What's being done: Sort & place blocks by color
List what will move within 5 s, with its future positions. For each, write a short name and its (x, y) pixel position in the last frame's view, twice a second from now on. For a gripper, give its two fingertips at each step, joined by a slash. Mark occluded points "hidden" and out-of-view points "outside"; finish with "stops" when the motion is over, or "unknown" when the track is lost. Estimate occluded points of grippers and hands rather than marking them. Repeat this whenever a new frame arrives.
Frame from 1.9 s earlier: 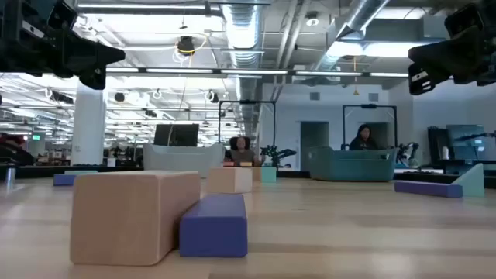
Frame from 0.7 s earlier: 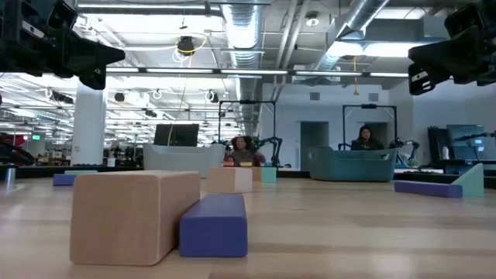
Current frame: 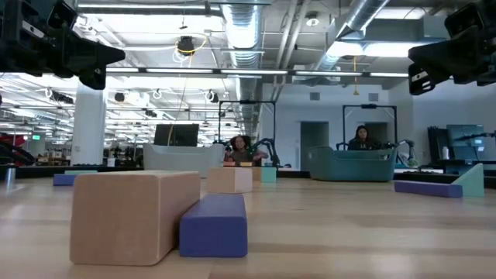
tan wooden block: (252, 174) (252, 174) (252, 174) (252, 174) (252, 174) (252, 174) (252, 174) (252, 174) (252, 174) (253, 174) (245, 156)
robot's left gripper: (122, 57)/(122, 57) (125, 53)/(125, 53) (133, 60)/(133, 60) (140, 72)/(141, 69) (163, 71)/(165, 67) (198, 78)/(203, 74) (239, 111)/(244, 113) (252, 149)/(253, 152) (253, 170)/(253, 173) (250, 171)/(250, 172) (251, 165)/(251, 166)
robot's right gripper: (414, 54)/(411, 56) (414, 54)/(411, 56) (411, 23)/(408, 25) (382, 45)/(381, 47) (364, 70)/(364, 71) (353, 54)/(352, 59) (327, 65)/(329, 72) (321, 69)/(324, 74) stops

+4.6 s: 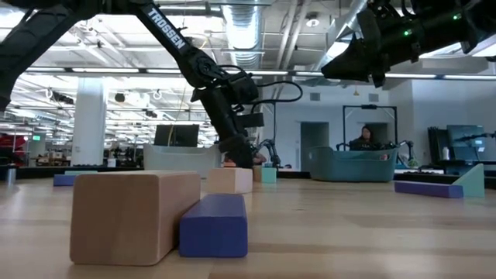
tan wooden block: (253, 174) (243, 152) (233, 130) (205, 133) hidden hidden hidden hidden hidden hidden hidden
robot's left gripper: (251, 170)/(251, 172) (252, 159)/(252, 160) (232, 125)/(233, 125) (194, 128)/(195, 129) (179, 158)/(181, 158) (176, 159)/(180, 162) (189, 125)/(194, 126) (198, 123)/(200, 123) (202, 127)/(202, 128) (200, 115)/(194, 115) (201, 117)/(191, 119)
robot's right gripper: (321, 69)/(324, 74) (321, 69)/(324, 74) (322, 73)/(325, 77) (322, 77)/(326, 81) (322, 76)/(326, 80) (321, 73)/(325, 79) (307, 77)/(312, 84) (269, 56)/(274, 62) (282, 78)/(290, 85) (245, 117)/(257, 123) (230, 163)/(239, 164)

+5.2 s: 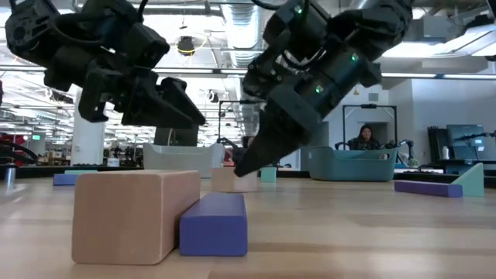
tan wooden block: (234, 180) (237, 179) (235, 158) (230, 125) (226, 111) (216, 116) (194, 130) (181, 134) hidden hidden hidden
robot's left gripper: (206, 123)/(195, 125) (217, 136)/(205, 142) (217, 140)/(205, 136) (221, 135)/(220, 115) (234, 117)/(235, 100) (229, 122)/(230, 115) (202, 127)/(207, 128) (179, 140)/(187, 141) (192, 132)/(201, 132) (197, 116)/(199, 116) (188, 75)/(179, 69)
robot's right gripper: (232, 175)/(237, 175) (231, 193)/(235, 191) (235, 176)/(237, 175) (230, 135)/(232, 132) (223, 118)/(226, 115) (243, 99)/(246, 96) (283, 96)/(285, 94) (282, 98)/(285, 96) (290, 106)/(293, 104) (287, 108)/(290, 109) (250, 99)/(251, 104)

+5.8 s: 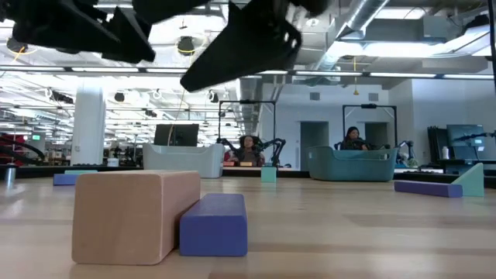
tan wooden block: (135, 216) (149, 211) (163, 205) (177, 199) (220, 191) (220, 191) (220, 191) (220, 191) (221, 191) (224, 191) (225, 191)
purple rectangular block: (214, 225) (218, 225) (222, 225) (226, 225) (232, 225) stops
robot's left gripper: (155, 55)/(124, 48) (173, 80)/(138, 83) (176, 82)/(142, 87) (182, 88)/(158, 95) (180, 96)/(157, 105) (181, 97)/(160, 105) (178, 102)/(157, 111) stops
robot's right gripper: (139, 15)/(186, 89) (95, 75)/(166, 128) (106, 181)/(178, 185) (174, 185)/(216, 178) (201, 158)/(223, 154) (193, 155)/(234, 162) (192, 154)/(234, 160) (202, 180)/(242, 178) (211, 182)/(243, 179) stops

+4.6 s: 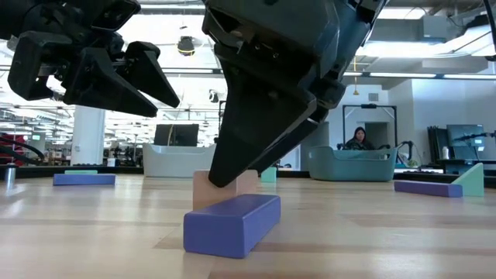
tan wooden block: (225, 191) (226, 191) (226, 190) (227, 147) (227, 107) (226, 105) (230, 108) (229, 107) (227, 111) (214, 126) (190, 136)
robot's left gripper: (177, 103)/(156, 112) (179, 101)/(158, 108) (178, 102)/(159, 107) (199, 104)/(185, 78) (229, 118)/(220, 82) (235, 113)/(231, 83) (236, 111)/(236, 93) (239, 119)/(242, 92) (239, 118)/(240, 108) (219, 130)/(224, 128) (191, 138)/(197, 138)
robot's right gripper: (214, 183)/(246, 178) (216, 184)/(245, 178) (222, 184)/(247, 176) (219, 140)/(243, 121) (222, 110)/(241, 84) (223, 106)/(242, 80) (224, 111)/(240, 82) (222, 107)/(238, 79) (221, 105)/(242, 77) (307, 86)/(335, 70) (330, 108)/(357, 111)

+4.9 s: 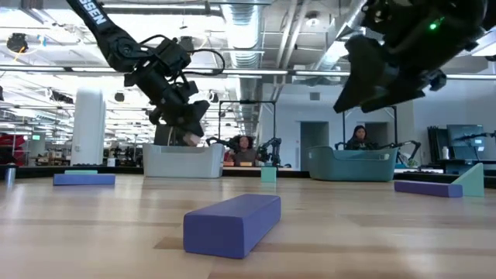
robot's left gripper: (195, 136)/(201, 136) (188, 140)/(199, 139) (209, 123)/(218, 119) (233, 96)/(240, 92) (252, 68)/(259, 60) (259, 50)/(266, 43) (258, 72)/(265, 64) (222, 113)/(232, 113) (220, 119)/(230, 118) (215, 129)/(225, 128) (213, 132)/(222, 132)
robot's right gripper: (332, 107)/(359, 107) (313, 120)/(334, 122) (301, 124)/(321, 119) (340, 98)/(361, 100) (332, 93)/(342, 105) (313, 79)/(315, 84) (305, 89)/(306, 90) (296, 95)/(296, 97) (298, 109)/(299, 110) (302, 120)/(303, 120) (303, 123)/(304, 124)

